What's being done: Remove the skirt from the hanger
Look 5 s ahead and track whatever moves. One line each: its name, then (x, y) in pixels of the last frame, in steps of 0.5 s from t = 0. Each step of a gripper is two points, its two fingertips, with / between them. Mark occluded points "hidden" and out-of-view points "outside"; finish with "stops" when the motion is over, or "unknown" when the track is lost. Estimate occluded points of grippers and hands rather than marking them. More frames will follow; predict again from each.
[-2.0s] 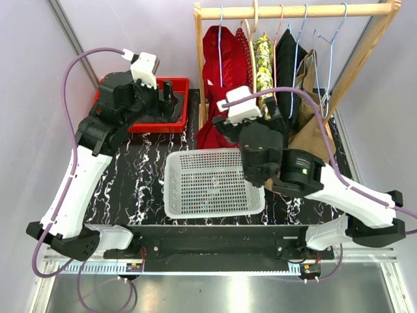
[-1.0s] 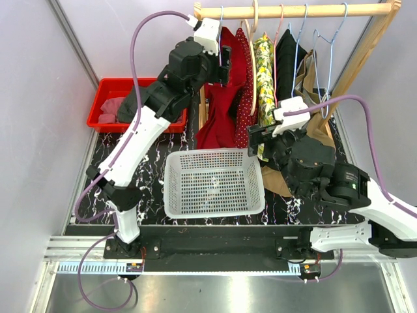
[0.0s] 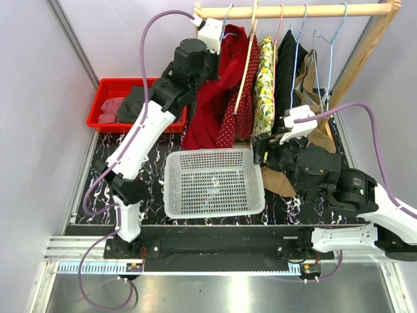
plain red pleated skirt: (214, 91) (170, 120) (167, 162) (162, 190) (162, 190) (163, 189) (175, 184) (181, 174) (164, 172) (166, 171) (159, 168)
light blue wire hanger: (220, 52) (160, 59) (152, 121) (145, 157) (152, 153) (159, 149) (180, 138) (196, 127) (163, 129) (173, 124) (170, 125)
robot's left gripper: (216, 60)/(217, 60) (162, 62)/(162, 63) (160, 135)/(160, 135) (144, 153)/(144, 153) (153, 148)/(153, 148) (151, 147)/(152, 147) (155, 142)/(155, 142) (192, 131)/(192, 131) (154, 130)/(154, 130) (163, 126)/(163, 126) (160, 128)/(160, 128)
robot's right gripper: (253, 135)/(280, 127) (246, 132)/(276, 123) (227, 134)/(256, 117) (231, 142)/(254, 119) (195, 154)/(217, 130) (209, 144)/(220, 132) (216, 135)/(218, 133) (187, 119)/(188, 117) (228, 136)/(249, 119) (180, 148)/(202, 128) (188, 137)/(197, 131)

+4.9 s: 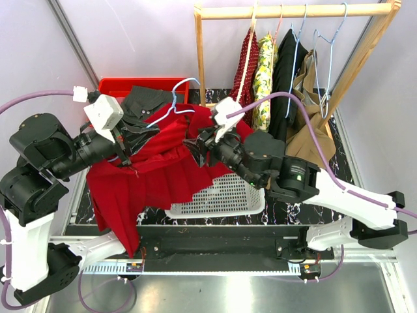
plain red pleated skirt: (160, 168) (158, 170) (201, 150) (205, 153) (235, 155) (229, 159) (194, 166) (205, 183) (210, 189) stops
light blue wire hanger: (169, 125) (171, 128) (182, 114) (182, 120) (142, 136) (142, 131) (149, 125) (172, 109) (190, 88) (204, 66) (209, 60)
robot's left gripper: (160, 128)/(160, 128) (163, 131)/(163, 131) (183, 116)/(183, 116) (186, 115)/(186, 115) (130, 131)/(131, 131) (137, 124)/(137, 124) (145, 121)/(145, 121) (170, 105)/(171, 105) (186, 73)/(186, 73) (200, 62)/(200, 62) (202, 54)/(202, 54)
robot's right gripper: (186, 139)/(199, 129) (205, 120)/(205, 120) (196, 99)/(196, 99) (196, 106)/(196, 106) (265, 84)/(265, 84) (226, 91)/(226, 91) (204, 116)/(204, 116) (224, 166)/(224, 166) (223, 189)/(224, 189) (218, 185)/(229, 180) (218, 188)/(229, 183)

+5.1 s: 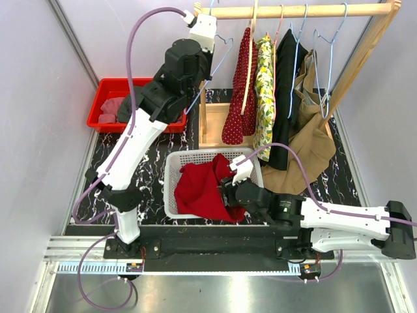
light blue wire hanger: (209, 60) (213, 62) stops
red polka-dot skirt: (240, 91) (240, 91) (240, 91) (240, 91) (240, 91) (240, 91) (240, 91) (240, 91) (239, 90) (242, 88) (225, 95)
beige wooden hanger: (250, 57) (250, 57) (250, 57) (250, 57) (250, 57) (250, 57) (250, 57) (250, 57) (250, 57) (252, 54) (230, 57)
robot's left gripper: (204, 56)/(204, 56) (204, 60)/(204, 60) (191, 66)/(212, 73) (163, 47)/(194, 54) (172, 49)/(201, 59) (210, 65)/(234, 80) (232, 61)/(258, 77) (241, 61)/(264, 73) (246, 65)/(258, 72) (247, 67)/(247, 68) (222, 60)/(222, 60)
robot's right gripper: (219, 187)/(229, 182) (223, 185)/(233, 180) (224, 185)/(235, 180) (209, 210)/(214, 205) (211, 206)/(212, 205) (207, 189)/(208, 188) (197, 198)/(211, 187) (212, 198)/(223, 184) (238, 189)/(246, 175) (244, 185)/(253, 173) (238, 186)/(249, 174)

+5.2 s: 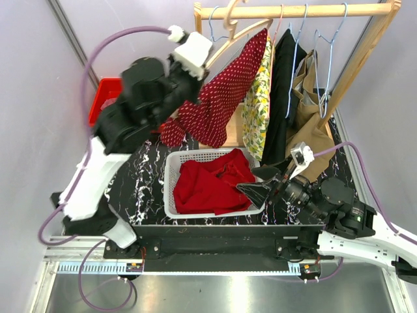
red polka-dot skirt: (217, 98) (197, 81) (193, 83) (200, 92) (210, 103) (240, 119) (274, 173) (294, 199) (229, 158) (222, 171) (213, 174)
beige wooden hanger: (220, 59) (180, 46) (181, 49) (188, 56) (195, 67) (202, 75) (202, 69) (211, 62) (224, 57) (229, 55) (228, 55)
robot's left gripper: (206, 69)/(206, 69) (152, 60)/(153, 60) (160, 68)/(161, 69) (162, 69)/(163, 70) (165, 76)/(165, 77) (184, 88)/(184, 88) (184, 84)/(185, 84) (201, 76)/(201, 76) (216, 67)/(217, 67) (222, 64)/(222, 64) (220, 64)/(221, 64)
robot's right gripper: (236, 183)/(251, 169) (207, 178)/(225, 164) (199, 153)/(218, 141) (194, 134)/(208, 127) (202, 126)/(202, 126) (303, 119)/(303, 119) (321, 139)/(321, 139) (285, 135)/(285, 135) (229, 104)/(229, 104) (200, 114)/(200, 114) (198, 126)/(198, 126)

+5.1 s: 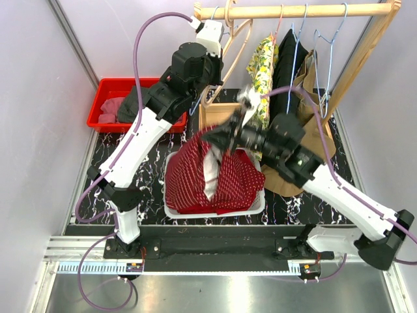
plain red pleated skirt: (213, 185) (213, 185) (213, 185) (213, 185) (213, 185) (213, 185) (211, 185) (213, 191) stops
red polka-dot skirt: (212, 175) (210, 184) (211, 184) (212, 184) (212, 184) (211, 184) (208, 186) (210, 191) stops
beige wooden hanger: (227, 55) (227, 55) (227, 55) (228, 55) (229, 55) (230, 56) (230, 57) (235, 57) (236, 56) (235, 54) (234, 53)
robot's left gripper: (221, 64)/(221, 64) (220, 64)/(221, 64) (220, 65)/(220, 65) (219, 66)/(220, 66) (206, 70)/(230, 78) (192, 56)/(222, 66) (174, 48)/(205, 65) (190, 55)/(219, 76) (260, 58)/(285, 81) (270, 58)/(296, 75) (249, 58)/(276, 72)
robot's right gripper: (200, 134)/(200, 134) (234, 191)/(234, 191) (241, 196)/(248, 195) (240, 172)/(252, 168) (233, 164)/(246, 159) (220, 175)/(223, 174) (219, 187)/(219, 187) (210, 190)/(224, 189) (228, 185)/(244, 180) (237, 190)/(250, 183) (240, 190)/(252, 183)

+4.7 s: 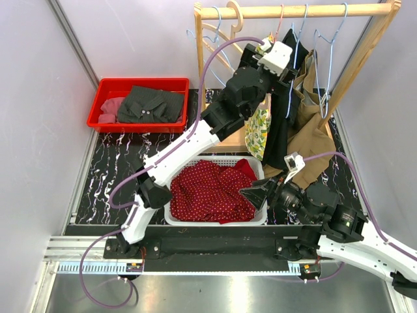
lemon-print skirt: (259, 98) (258, 98) (259, 98) (259, 98) (259, 98) (259, 95) (258, 92) (251, 79) (231, 87) (221, 104) (226, 113)
pink wire hanger: (272, 60) (272, 60) (272, 60) (272, 60) (272, 60) (271, 60) (268, 59) (253, 49) (226, 48) (222, 66) (228, 76)
robot's left gripper: (257, 55)/(284, 69) (244, 60)/(271, 73) (240, 53)/(270, 68) (261, 59)/(289, 75) (247, 58)/(274, 70) (263, 77)/(273, 83) (260, 71)/(260, 71) (240, 52)/(240, 52) (191, 59)/(191, 59) (196, 83)/(197, 83) (201, 88)/(201, 88)
robot's right gripper: (240, 190)/(252, 182) (241, 190)/(254, 183) (242, 191)/(255, 183) (243, 191)/(256, 184) (246, 190)/(259, 183) (247, 190)/(259, 183) (248, 192)/(259, 185) (244, 192)/(256, 185) (238, 179)/(255, 171) (239, 165)/(251, 155) (203, 158)/(218, 148)

